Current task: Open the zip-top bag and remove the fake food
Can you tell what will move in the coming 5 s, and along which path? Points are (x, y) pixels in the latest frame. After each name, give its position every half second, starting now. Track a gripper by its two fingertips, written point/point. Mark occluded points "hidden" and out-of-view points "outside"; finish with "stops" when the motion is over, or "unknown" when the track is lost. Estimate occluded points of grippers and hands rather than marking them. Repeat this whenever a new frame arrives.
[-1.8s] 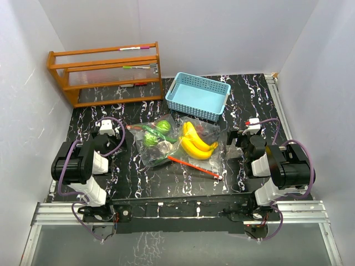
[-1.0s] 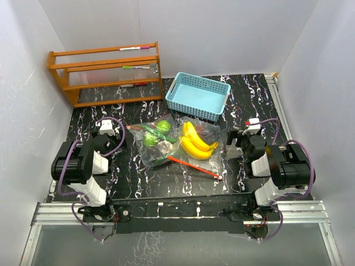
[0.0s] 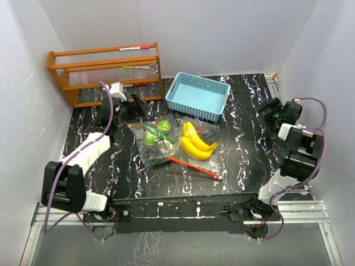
light blue plastic basket: (198, 96) (198, 96) (198, 96) (198, 96) (197, 97) (197, 97) (199, 96) (202, 96) (203, 96) (213, 101) (238, 106)
robot's left gripper: (131, 108)/(147, 104) (138, 115)/(153, 112) (138, 116)/(154, 113) (139, 117)/(155, 115) (139, 118)/(155, 116) (140, 122)/(156, 120) (140, 123)/(156, 122) (142, 123)/(157, 122) (139, 122)/(155, 121) (138, 125)/(154, 124) (140, 127)/(156, 125)
robot's right gripper: (256, 108)/(265, 121) (235, 98)/(246, 107) (216, 89)/(233, 91) (213, 84)/(229, 80) (209, 86)/(221, 81) (216, 92)/(225, 89) (227, 103)/(233, 102) (200, 98)/(216, 95) (176, 108)/(187, 106) (192, 107)/(194, 107) (220, 108)/(221, 108)

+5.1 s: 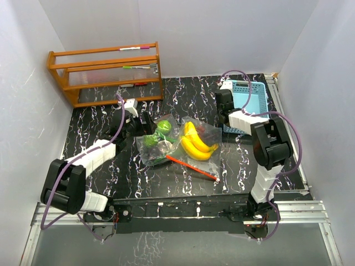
light blue plastic basket: (246, 107) (247, 106) (247, 106) (247, 106) (247, 106) (247, 106) (247, 106) (250, 105) (256, 103) stops
robot's left gripper: (141, 127)/(157, 126) (143, 128)/(158, 126) (143, 127)/(159, 126) (144, 127)/(159, 125) (146, 129)/(161, 127) (149, 126)/(164, 124) (149, 123)/(161, 119) (141, 123)/(155, 118) (141, 126)/(154, 121) (148, 130)/(162, 125) (164, 144)/(179, 142)
robot's right gripper: (224, 109)/(226, 109) (222, 110)/(231, 108) (218, 94)/(238, 95) (211, 90)/(228, 91) (220, 91)/(228, 92) (211, 93)/(222, 94) (212, 105)/(224, 105) (209, 112)/(219, 112) (223, 114)/(234, 116) (220, 106)/(231, 108) (210, 97)/(223, 98)

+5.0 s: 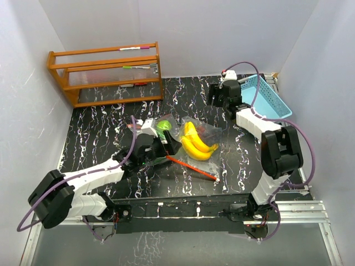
zip-top bag with yellow bananas: (198, 147) (202, 143) (197, 132) (193, 124) (191, 121) (190, 120) (194, 117) (199, 115) (196, 117) (194, 119) (192, 122)
zip-top bag with green vegetables: (156, 140) (157, 141) (158, 141) (158, 141) (158, 141) (158, 141) (158, 141) (156, 139) (145, 130) (140, 126) (140, 126)
robot's left gripper: (166, 145)/(181, 143) (181, 144)/(183, 144) (180, 120)/(180, 120) (175, 109)/(175, 109) (176, 109)/(176, 109) (171, 110)/(179, 106) (171, 117)/(172, 117) (183, 151)/(183, 151) (169, 149)/(169, 149) (170, 122)/(180, 120) (169, 124)/(179, 116)
robot's right gripper: (208, 97)/(221, 98) (211, 100)/(223, 100) (196, 108)/(209, 103) (185, 132)/(197, 124) (182, 135)/(193, 129) (186, 131)/(187, 130) (208, 110)/(209, 110) (208, 111)/(209, 111) (204, 113)/(205, 113) (197, 117)/(197, 117) (191, 123)/(192, 123)

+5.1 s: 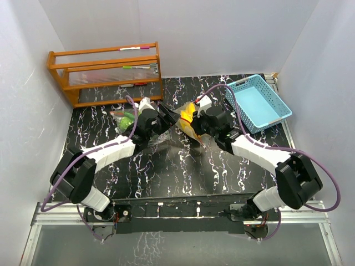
zip-top bag with yellow bananas: (192, 122) (190, 126) (187, 123) (184, 119) (185, 120) (189, 123) (190, 131) (191, 131) (191, 133) (190, 132) (186, 127)
robot's left gripper: (170, 123)/(179, 115) (175, 119)/(177, 118) (175, 116)/(175, 116) (172, 110)/(172, 109) (164, 112)/(179, 108) (168, 106)/(181, 121) (179, 116)/(184, 132) (182, 126)/(182, 132) (183, 124)/(184, 132) (184, 125)/(184, 125) (181, 112)/(181, 112)
robot's right gripper: (190, 124)/(191, 123) (187, 124)/(188, 124) (184, 128)/(194, 123) (188, 130)/(193, 127) (193, 123)/(194, 123) (187, 124)/(188, 123) (184, 132)/(185, 131) (184, 133)/(185, 132) (184, 132)/(184, 130) (182, 128)/(192, 117) (191, 120)/(202, 110)

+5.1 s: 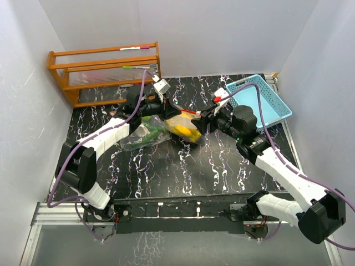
zip-top bag with yellow bananas: (185, 126) (184, 126) (183, 126) (183, 127) (183, 127) (182, 128) (181, 130) (180, 132) stops
robot's left gripper: (181, 112)/(181, 112) (182, 111)/(182, 111) (182, 111)/(182, 112) (181, 110)/(181, 110) (181, 110)/(181, 111) (181, 111)/(181, 111) (178, 107)/(185, 115) (187, 109)/(188, 122) (195, 117)/(193, 128) (196, 118)/(195, 123) (197, 118)/(195, 124)
robot's right gripper: (191, 119)/(201, 111) (196, 114)/(207, 107) (192, 120)/(198, 114) (192, 123)/(197, 119) (195, 121)/(196, 120) (193, 122)/(196, 119) (194, 122)/(194, 121) (192, 124)/(193, 123) stops

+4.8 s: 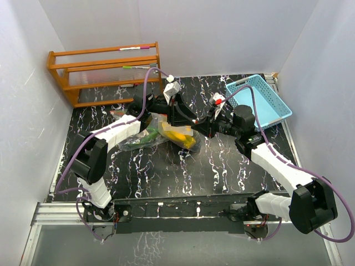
robot's left gripper: (197, 118)/(196, 124) (197, 119)/(196, 124) (197, 120)/(196, 125) (197, 122)/(197, 123) (197, 120)/(197, 121) (192, 120)/(192, 121) (189, 121)/(190, 122) (191, 118)/(191, 119) (191, 118)/(191, 119) (185, 115)/(185, 116) (187, 112)/(187, 113)
robot's right gripper: (191, 126)/(192, 125) (191, 126)/(192, 125) (191, 126)/(192, 125) (192, 125)/(192, 125) (193, 124)/(193, 124) (192, 125)/(193, 124) (189, 129)/(193, 123) (186, 128)/(189, 122) (188, 122)/(188, 121) (191, 118)/(193, 116) (183, 125)/(187, 119)

